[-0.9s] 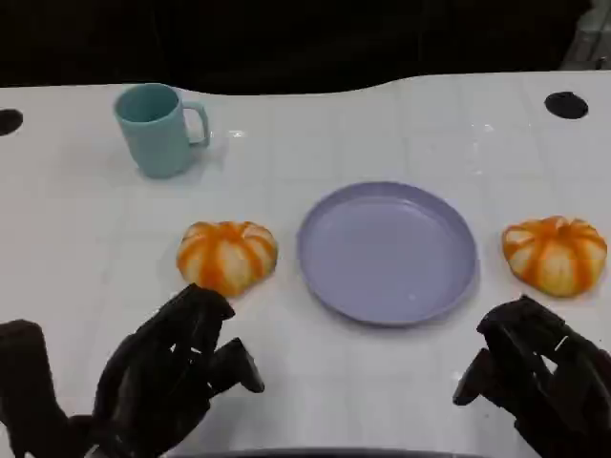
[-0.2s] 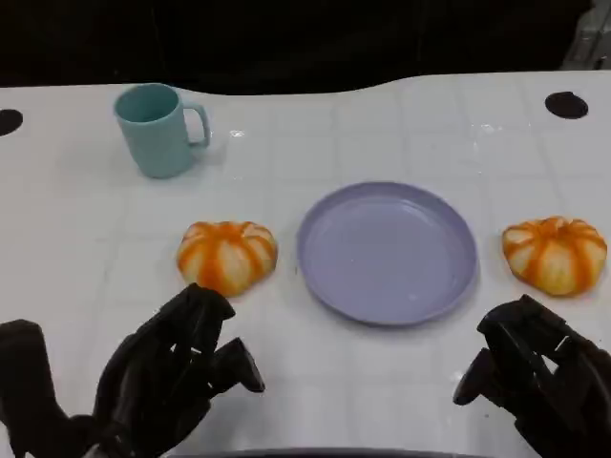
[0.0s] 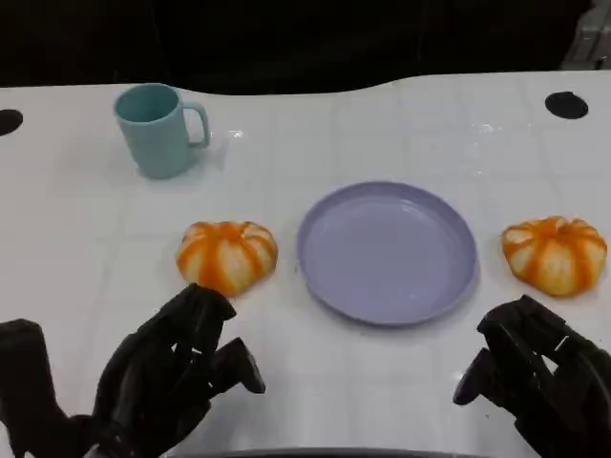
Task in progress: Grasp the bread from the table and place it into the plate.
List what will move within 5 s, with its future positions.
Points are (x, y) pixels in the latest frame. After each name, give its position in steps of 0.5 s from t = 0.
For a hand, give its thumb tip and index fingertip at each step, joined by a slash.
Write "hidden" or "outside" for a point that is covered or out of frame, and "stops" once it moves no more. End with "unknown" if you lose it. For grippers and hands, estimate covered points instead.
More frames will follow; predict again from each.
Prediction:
orange-striped bread roll: (227, 257) (227, 257) (227, 257) (227, 257) (227, 257) (227, 257) (227, 257) (227, 257) (229, 250) (223, 219) (248, 182)
left robot hand: (262, 389)/(233, 314) (270, 335)/(274, 264) (265, 320)/(281, 218) (259, 308)/(273, 214) (253, 295)/(265, 211) (246, 283)/(258, 207) (243, 281)/(257, 217) (239, 279)/(256, 226) (239, 275)/(261, 231) (240, 250)/(254, 212) (269, 215)/(276, 175)

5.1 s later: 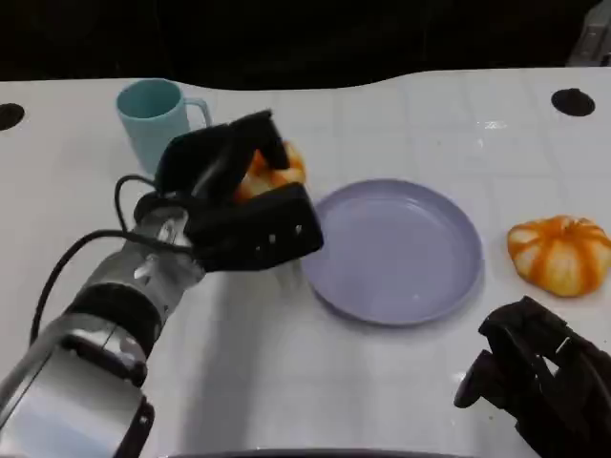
orange-striped bread roll: (255, 175) (344, 166) (394, 188) hidden hidden (381, 277) stops
left robot hand: (276, 208)/(283, 167) (352, 201)/(368, 156) (396, 220)/(422, 184) (395, 239)/(422, 199) (394, 257)/(421, 215) (400, 245)/(416, 190) (406, 212)/(417, 145) (366, 248)/(363, 178) (316, 301)/(295, 232) (282, 358)/(248, 286) (279, 397)/(244, 324)

